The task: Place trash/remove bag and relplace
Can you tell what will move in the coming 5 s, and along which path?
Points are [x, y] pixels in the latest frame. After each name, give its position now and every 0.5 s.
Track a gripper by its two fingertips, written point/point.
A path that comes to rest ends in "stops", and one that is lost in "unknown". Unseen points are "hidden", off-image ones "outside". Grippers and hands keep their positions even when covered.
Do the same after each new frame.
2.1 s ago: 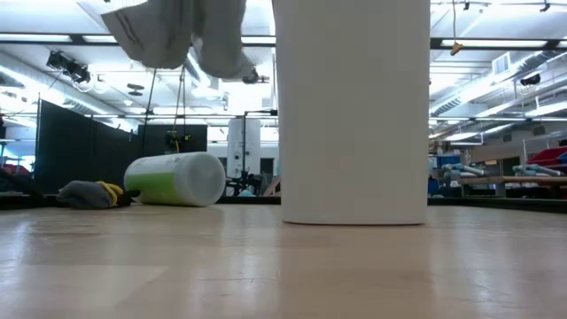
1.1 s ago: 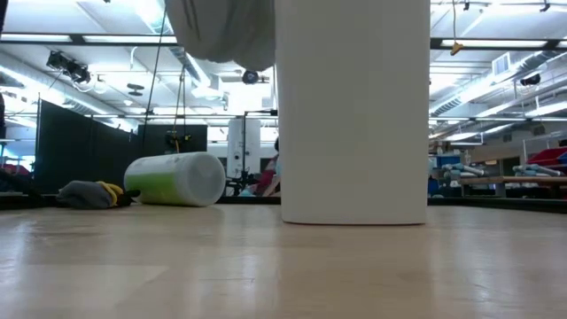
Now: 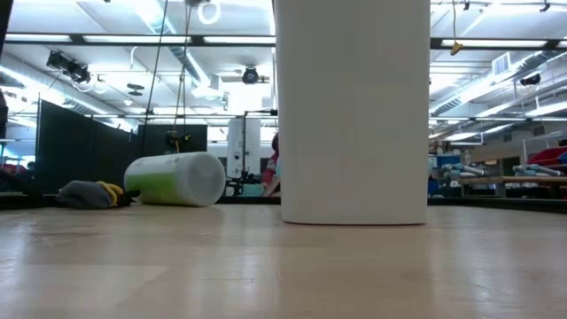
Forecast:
white plastic trash bag: [195, 1] hidden hidden hidden [265, 2] [271, 9] hidden hidden hidden hidden [269, 5]

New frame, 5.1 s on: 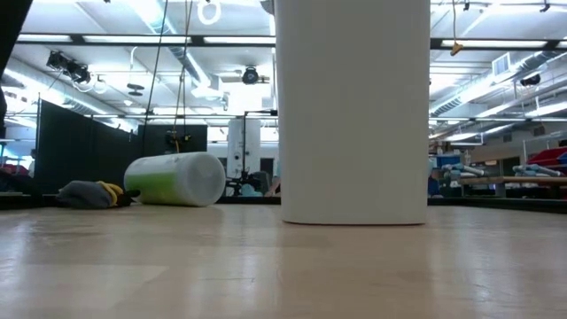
white plastic trash bag: [269, 5] [270, 3] [269, 2] hidden [269, 13] [269, 22] hidden hidden hidden hidden [268, 19]

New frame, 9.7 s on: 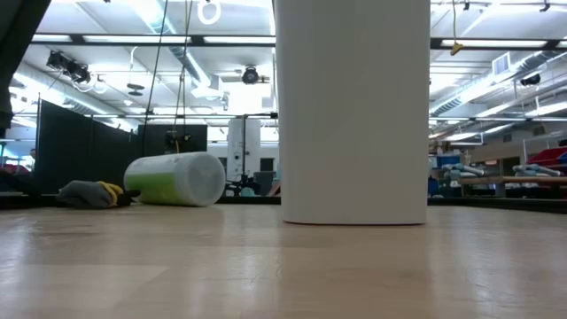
white trash bin: [353, 110] [353, 110] [353, 110] [349, 109] [340, 108] [330, 109] stops
white plastic trash bag: hidden hidden hidden [474, 6] [458, 7] [431, 9] hidden hidden hidden hidden hidden
robot's right gripper: outside outside outside outside [503, 19]/[503, 19] outside/[449, 9] outside outside outside outside outside

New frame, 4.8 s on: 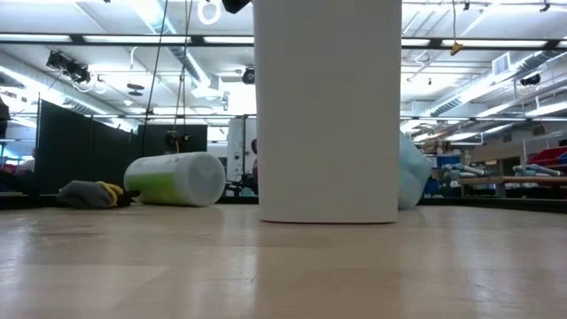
white plastic trash bag: hidden [297, 2] [297, 3] [297, 4] [299, 5] [301, 5] [302, 5] [313, 7] [324, 8] [330, 13] [333, 16]
robot's left gripper: outside outside [222, 8]/[222, 7] [228, 10]/[228, 10] [231, 12]/[231, 11] [237, 10]/[237, 9] [237, 12]/[237, 11] [239, 9]/[239, 8] [238, 21]/[238, 21] [240, 28]/[240, 28] [232, 86]/[232, 86]
robot's right gripper: outside outside outside outside outside outside outside [351, 10]/[351, 10] [354, 27]/[354, 27] [360, 57]/[360, 57] [355, 68]/[355, 68]

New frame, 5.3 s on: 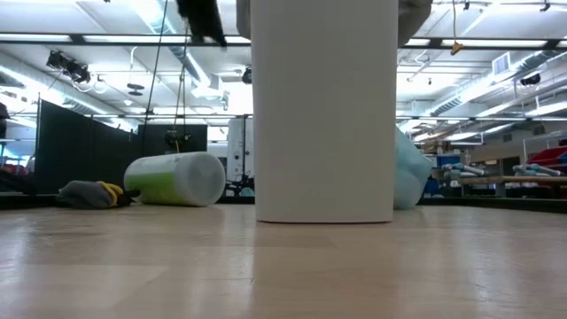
white trash bin: [324, 109] [324, 109] [322, 109] [319, 109] [319, 109] [319, 109] [318, 109] [313, 109] stops
robot's left gripper: [223, 50]/[223, 50] [246, 4]/outside [250, 19]/[252, 6] [240, 37]/[242, 24] [243, 38]/[245, 25] [239, 41]/[239, 41] [226, 65]/[226, 65] outside outside [233, 11]/[224, 12] [239, 10]/[229, 14]
robot's right gripper: [355, 68]/[355, 68] [349, 67]/[349, 67] [349, 66]/[349, 66] [343, 64]/[343, 64] [343, 64]/[343, 65] [343, 64]/[342, 64] [348, 75]/[348, 75] [343, 77]/[343, 77] [341, 75]/[341, 76] stops

